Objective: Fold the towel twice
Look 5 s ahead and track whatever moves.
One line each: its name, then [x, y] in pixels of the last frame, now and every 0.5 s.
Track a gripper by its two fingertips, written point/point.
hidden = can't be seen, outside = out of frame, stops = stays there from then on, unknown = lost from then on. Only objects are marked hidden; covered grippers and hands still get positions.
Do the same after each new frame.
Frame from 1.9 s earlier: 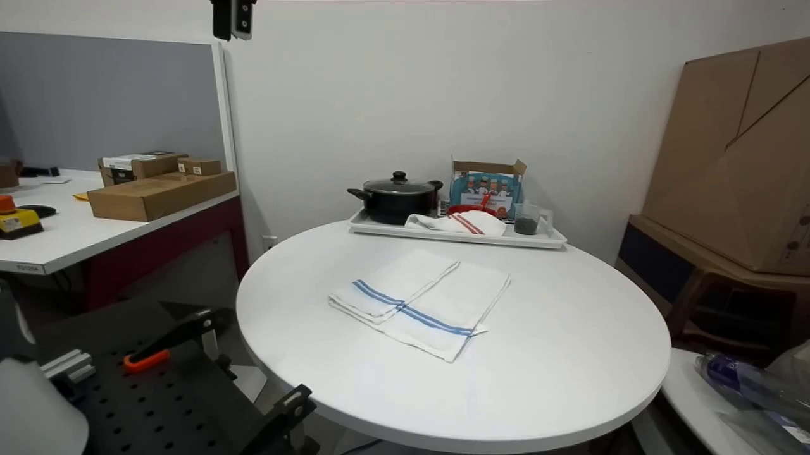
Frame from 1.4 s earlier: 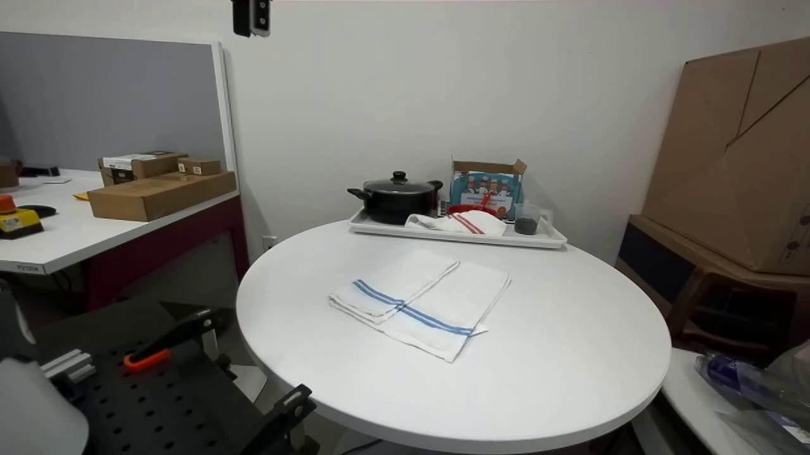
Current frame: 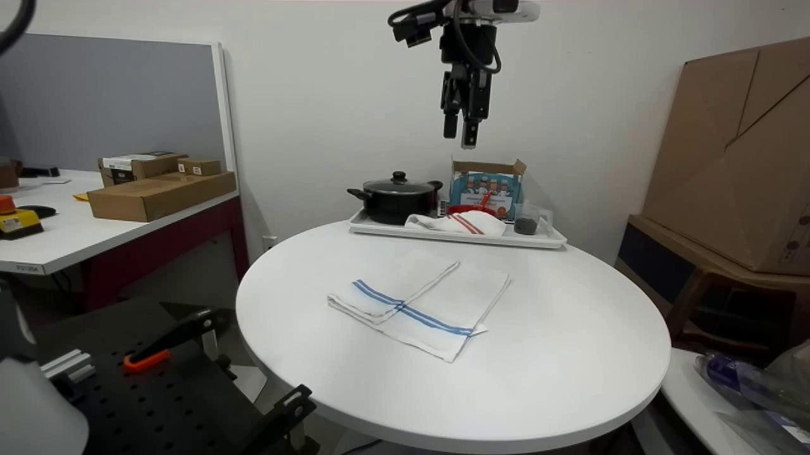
white towel with blue stripes: [423, 301] [423, 301] [423, 301] [423, 301] [423, 301] [423, 301] [423, 301] [424, 303] [428, 298] [428, 296] [403, 294]
gripper: [470, 150]/[452, 140] [470, 206]/[457, 188] [482, 270]/[467, 244] [490, 300]/[468, 274] [485, 325]/[464, 297] [470, 346]/[450, 316] [457, 364]/[439, 336] [452, 356]/[445, 346] [468, 324]/[466, 321] [459, 291]/[457, 288] [359, 308]/[356, 306]

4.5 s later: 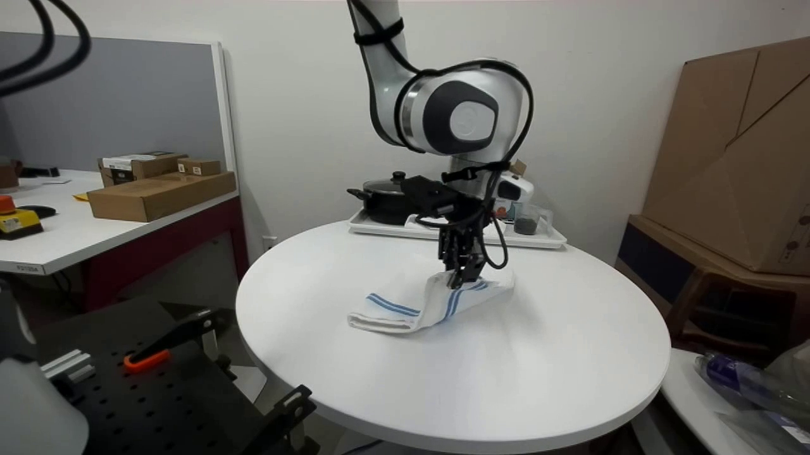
white towel with blue stripes: [428, 296] [402, 293] [391, 285] [398, 273] [383, 276] [371, 274] [361, 267] [357, 275] [359, 288] [359, 295] [358, 301]
gripper: [454, 291]/[451, 288] [354, 309]/[351, 307] [363, 282]/[360, 280] [414, 243]/[410, 241] [370, 251]/[366, 250] [364, 241]/[359, 242] [361, 229]/[356, 232] [346, 247]/[340, 251] [366, 253]/[342, 272] [360, 250]/[310, 273] [352, 219]/[300, 226]

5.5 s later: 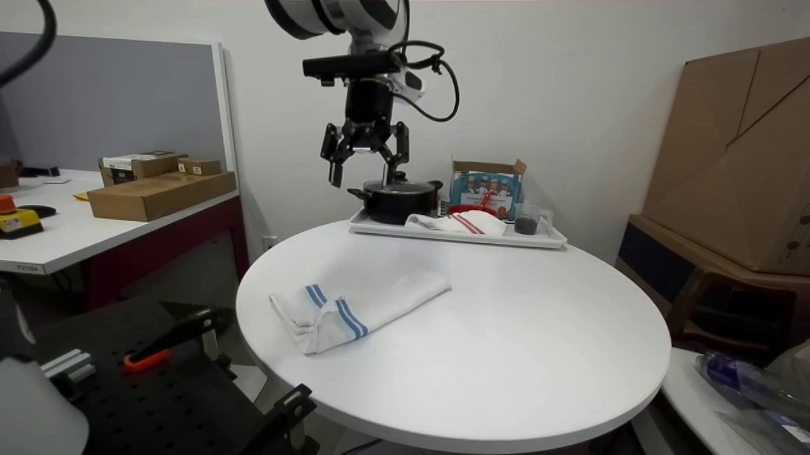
gripper: [388, 189]/[341, 188] [466, 141]/[417, 152] [500, 120]/[451, 135] [510, 124]/[463, 133] [510, 126]/[466, 137] [497, 146]/[464, 158] [482, 196]/[452, 204] [474, 225]/[448, 232] [466, 243]/[440, 249] [457, 255]/[431, 260] [449, 261]/[423, 266]

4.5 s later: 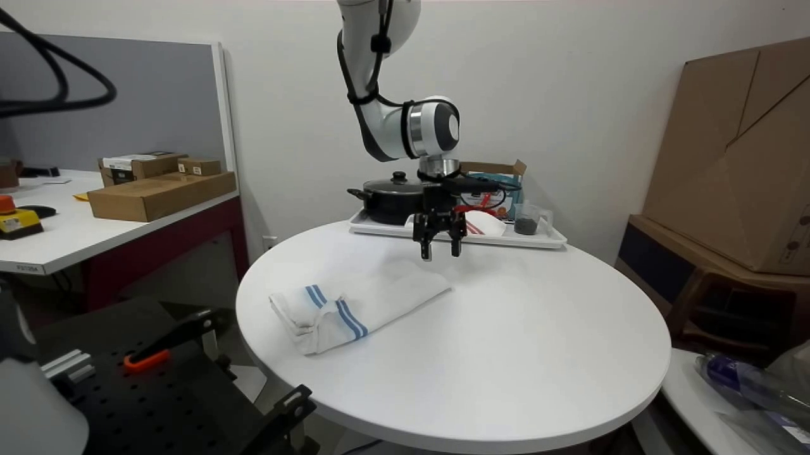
white towel with blue stripes: [357, 306] [357, 306] [357, 306] [357, 306] [358, 306] [370, 301] [409, 286] [455, 268] [421, 273] [407, 272] [416, 267]
gripper: [456, 255]/[430, 261] [449, 261]/[423, 267] [447, 264]/[420, 270] [445, 269]/[422, 274] [437, 278]/[429, 280] [437, 277]/[436, 277] [481, 245]/[480, 245] [497, 212]/[496, 212] [422, 224]/[420, 225] [399, 225]/[398, 225] [433, 200]/[432, 200]

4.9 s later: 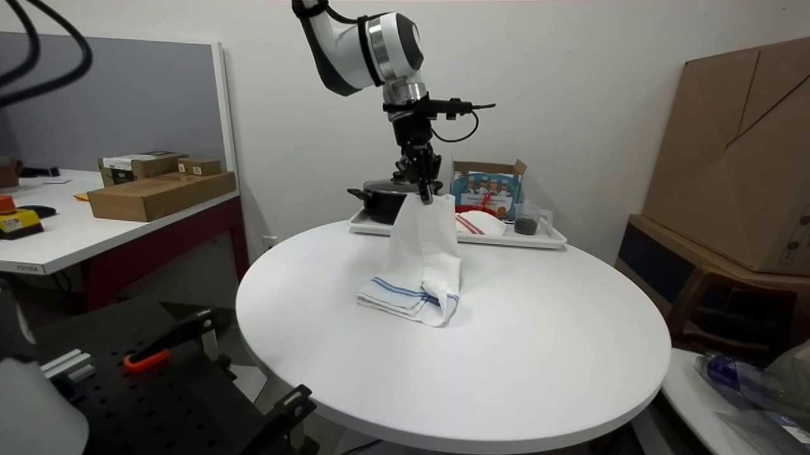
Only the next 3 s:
white towel with blue stripes: [416, 267] [417, 267] [419, 272] [415, 282] [417, 289] [420, 296] [421, 301]
gripper: [430, 203]/[429, 203] [429, 201]/[428, 201] [434, 216]/[434, 216] [421, 248]/[421, 248] [442, 257]/[442, 259] [447, 249]/[446, 252] [447, 249]/[446, 252]

